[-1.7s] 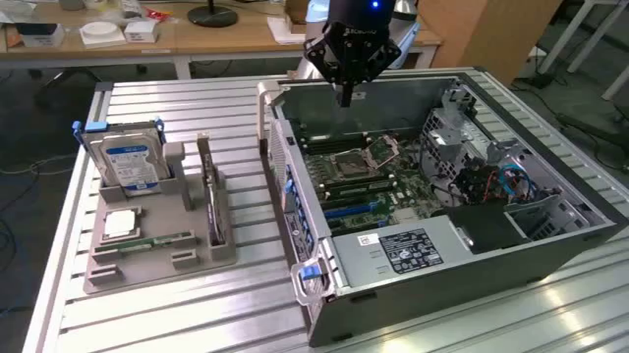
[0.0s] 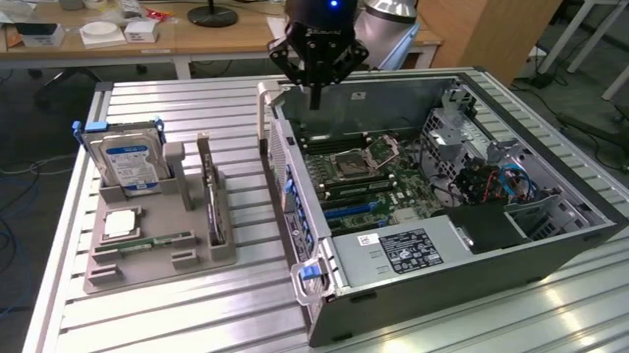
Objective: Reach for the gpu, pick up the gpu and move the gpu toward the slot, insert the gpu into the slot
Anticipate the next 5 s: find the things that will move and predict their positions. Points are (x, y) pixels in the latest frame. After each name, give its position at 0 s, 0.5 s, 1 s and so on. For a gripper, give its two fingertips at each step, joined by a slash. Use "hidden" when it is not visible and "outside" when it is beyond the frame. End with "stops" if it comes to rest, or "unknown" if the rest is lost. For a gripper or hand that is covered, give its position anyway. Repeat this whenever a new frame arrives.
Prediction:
gripper: (313, 108)/(313, 108) (299, 109)/(299, 109) (286, 110)/(286, 110) (273, 111)/(273, 111) (262, 112)/(262, 112) (249, 114)/(249, 114) (237, 115)/(237, 115) (223, 116)/(223, 116) (209, 118)/(209, 118) (197, 119)/(197, 119) (197, 119)/(197, 119)

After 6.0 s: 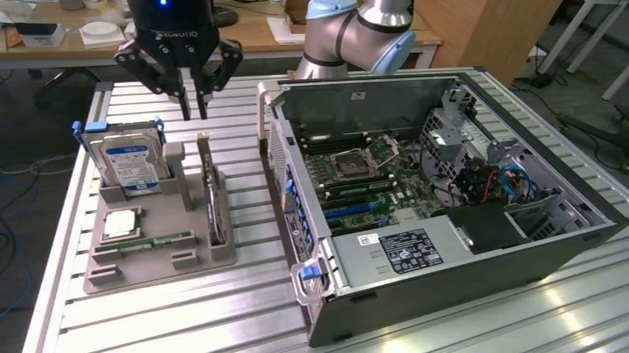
gripper: (199, 119)/(194, 119) (209, 118)/(184, 120) (211, 118)/(181, 121) (211, 121)/(181, 124) (212, 127)/(182, 130) (211, 131)/(182, 135) (211, 135)/(182, 139) (212, 138)/(183, 142) (212, 140)/(184, 144) (213, 143)/(184, 147) (213, 147)/(185, 151)

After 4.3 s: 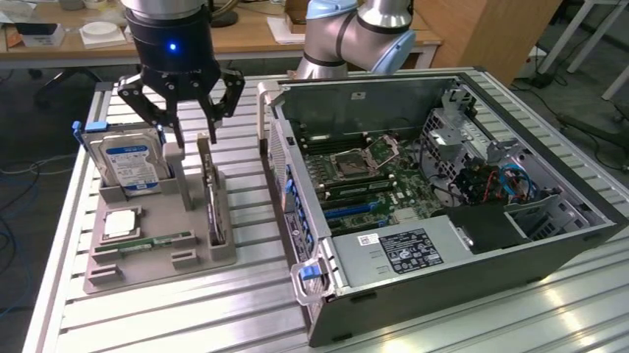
gripper: (212, 142)/(184, 146) (213, 145)/(185, 149) (213, 149)/(185, 154) (214, 155)/(186, 159) (215, 160)/(188, 165) (216, 166)/(189, 171) (216, 171)/(189, 176) (217, 175)/(191, 180) (218, 179)/(192, 184) (218, 183)/(192, 188) (219, 186)/(193, 190)

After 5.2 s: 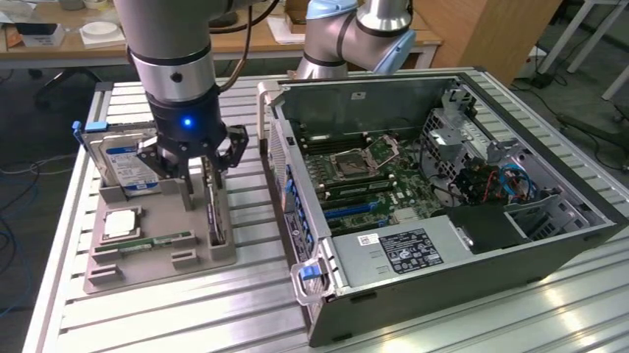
gripper: (219, 186)/(193, 191) (220, 190)/(194, 194) (220, 193)/(195, 198) (221, 197)/(196, 202) (221, 200)/(197, 205) stops

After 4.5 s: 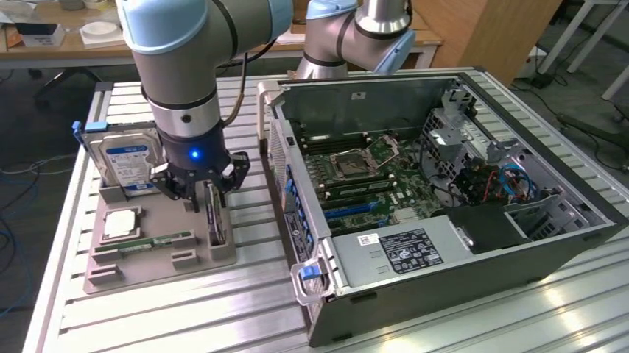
graphics card: (210, 192) (210, 192) (210, 192) (210, 192) (210, 192) (210, 192) (212, 193) (212, 192) (211, 189) (210, 185) (209, 177)
gripper: (223, 205)/(200, 209) (223, 205)/(200, 209) (221, 206)/(202, 209) (220, 206)/(205, 209) (222, 206)/(207, 209) (222, 206)/(207, 209) (220, 206)/(209, 208) (220, 206)/(209, 208) (220, 206)/(209, 208) (218, 198)/(207, 199) (216, 189)/(205, 190)

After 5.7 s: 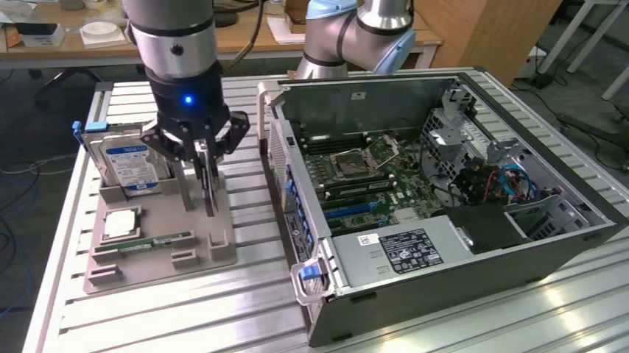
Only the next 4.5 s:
graphics card: (206, 165) (204, 156) (203, 147) (201, 137) (199, 125) (196, 112) (203, 106) (212, 103) (221, 100) (230, 97)
gripper: (214, 175)/(202, 177) (212, 167)/(201, 169) (211, 157)/(198, 158) (209, 147)/(196, 149) (207, 135)/(194, 136) (204, 121)/(191, 123) (202, 110)/(188, 112) (202, 111)/(188, 112) (214, 110)/(199, 111) (232, 108)/(218, 110)

